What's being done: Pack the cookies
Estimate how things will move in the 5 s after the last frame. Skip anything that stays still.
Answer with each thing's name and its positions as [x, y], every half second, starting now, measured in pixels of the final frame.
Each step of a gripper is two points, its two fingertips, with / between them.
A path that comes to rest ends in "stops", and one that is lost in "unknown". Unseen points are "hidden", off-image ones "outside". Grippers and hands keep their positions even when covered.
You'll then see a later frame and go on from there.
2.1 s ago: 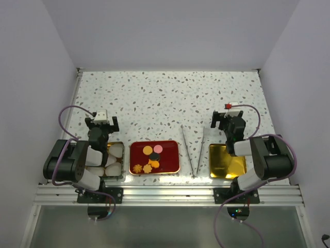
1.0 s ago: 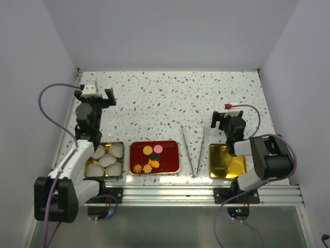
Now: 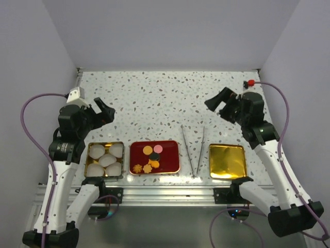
metal tongs: [193, 150] [193, 150] [193, 150] [193, 150] [193, 150] [193, 150] [190, 130] [180, 132] [168, 149] [162, 159] [161, 160]
robot's left gripper: [96, 116]/[114, 110] [96, 128]/[113, 120] [97, 131]/[114, 123] [99, 132]/[116, 125] [100, 132]/[118, 126] [101, 132]/[119, 126] [103, 124]/[121, 119] [105, 124]/[122, 119] [92, 122]/[112, 117] [80, 134]/[101, 128] [74, 142]/[96, 136]
robot's right gripper: [206, 102]/[220, 110] [198, 163]/[216, 166] [189, 161]/[207, 164] [185, 156]/[203, 158] [185, 157]/[201, 158] [187, 154]/[196, 155] [184, 130]/[193, 131] [180, 131]/[189, 133] [162, 159]/[171, 158] [159, 167]/[169, 165] [159, 169]/[168, 167]

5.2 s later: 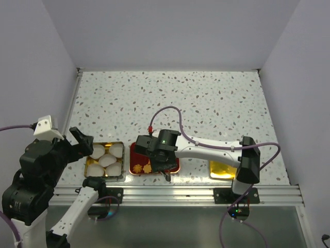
metal tongs: [160, 161] [159, 161] [159, 160] [150, 154] [133, 153] [124, 155] [121, 154] [122, 149] [127, 145] [160, 151] [171, 156]
robot's left gripper: [70, 143]/[92, 137] [69, 143]/[91, 137] [71, 144]/[93, 138] [69, 143]/[91, 136] [68, 143]/[91, 136] [69, 143]/[91, 136] [69, 143]/[91, 136] [70, 143]/[92, 137] [70, 143]/[93, 137] [75, 142]/[97, 136] [78, 139]/[100, 134]
robot's right gripper: [158, 170]/[168, 168] [157, 171]/[166, 168] [156, 171]/[165, 168] [154, 166]/[161, 165] [128, 160]/[136, 157] [125, 166]/[132, 164] [122, 165]/[129, 162] [117, 160]/[129, 156] [123, 154]/[134, 151] [156, 156]/[167, 153] [171, 164]/[181, 162]

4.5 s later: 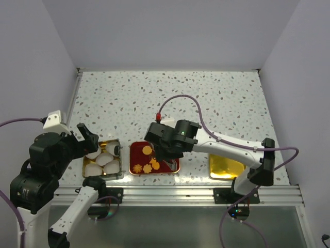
metal tongs: [163, 152] [171, 157] [166, 158] [163, 158] [157, 152] [138, 146] [111, 150] [102, 153] [100, 153] [102, 150] [123, 145]
pink round cookie: hidden [158, 149] hidden hidden hidden [115, 137] [100, 143] [91, 148] [89, 153] [92, 153] [93, 153]
robot's left gripper: [76, 141]/[97, 135] [78, 139]/[100, 134] [78, 139]/[100, 134] [78, 139]/[100, 134] [78, 139]/[100, 134] [78, 139]/[99, 134] [60, 134]/[82, 129] [57, 137]/[80, 133] [57, 140]/[79, 135] [59, 139]/[82, 134] [58, 137]/[81, 132]
robot's right gripper: [160, 158]/[171, 156] [170, 164]/[180, 162] [162, 165]/[172, 163] [159, 165]/[167, 163] [160, 162]/[166, 160] [141, 148]/[148, 146] [107, 156]/[113, 155] [97, 159]/[103, 158] [100, 157]/[109, 156] [101, 154]/[111, 153] [115, 150]/[124, 148]

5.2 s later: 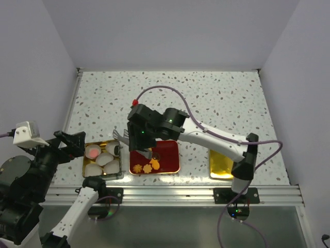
metal tongs: [133, 144] [156, 154] [155, 156] [153, 157] [147, 155] [138, 153] [124, 152] [115, 157] [113, 161] [109, 164] [118, 153]
orange round cookie: [147, 150] [147, 150] hidden hidden hidden hidden [109, 148] [100, 153] [101, 158] [101, 161] [103, 160]
robot's left gripper: [61, 137]/[84, 131] [63, 136]/[85, 132] [61, 141]/[84, 137] [59, 144]/[82, 140] [58, 147]/[80, 141] [47, 151]/[70, 144] [26, 155]/[47, 145] [26, 156]/[46, 147] [31, 162]/[48, 159] [30, 164]/[45, 166] [24, 158]/[42, 155]
robot's right gripper: [131, 149]/[140, 147] [155, 158]/[163, 157] [153, 164]/[163, 162] [150, 165]/[159, 162] [151, 165]/[159, 162] [140, 154]/[148, 152] [121, 157]/[129, 154] [114, 163]/[121, 160] [110, 167]/[119, 165] [107, 167]/[118, 166] [116, 158]/[127, 156]

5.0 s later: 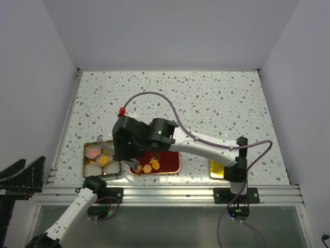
metal tongs: [118, 153] [164, 168] [169, 170] [166, 171] [163, 169] [136, 162] [112, 167] [106, 170] [106, 169] [106, 165] [125, 157]
orange fish-shaped cookie: [155, 164] [155, 164] [155, 164] [155, 164] [153, 164] [122, 159] [96, 167] [90, 171] [92, 171] stops
robot's left gripper: [24, 158]/[42, 155] [32, 143]/[56, 136] outside outside outside outside outside/[11, 129] [7, 109]/[35, 95] [29, 99]/[55, 90] [36, 100]/[61, 93] [36, 113]/[61, 105]
robot's right gripper: [116, 158]/[127, 156] [168, 174]/[178, 171] [168, 176]/[179, 172] [163, 178]/[172, 175] [166, 177]/[171, 175] [137, 163]/[142, 160] [109, 174]/[114, 172] [106, 176]/[111, 174] [107, 173]/[113, 170] [106, 170]/[114, 166] [127, 156]/[136, 152]

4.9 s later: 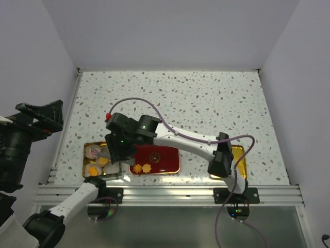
metal tongs: [113, 157] [160, 158] [162, 165] [161, 170] [161, 172] [151, 161] [140, 160] [132, 165] [131, 167] [148, 132] [166, 121]
orange flower-shaped cookie: [146, 168] [146, 168] [146, 168] [146, 168] [144, 168] [132, 156] [121, 157] [114, 166] [118, 169] stops
robot's left gripper: [35, 107]/[60, 99] [44, 121]/[69, 114] [47, 121]/[73, 113] [48, 122]/[73, 114] [45, 123]/[71, 115] [43, 123]/[69, 115] [41, 123]/[67, 115] [40, 124]/[67, 115] [40, 124]/[66, 115] [41, 123]/[67, 115] [48, 116]/[74, 109]
robot's right gripper: [113, 161]/[122, 158] [161, 163]/[169, 159] [162, 170]/[170, 167] [159, 177]/[167, 173] [160, 177]/[165, 175] [153, 165]/[157, 163] [136, 161]/[140, 159] [132, 171]/[135, 169] [130, 172]/[136, 169] [145, 139]/[151, 138] [174, 112]/[179, 112]

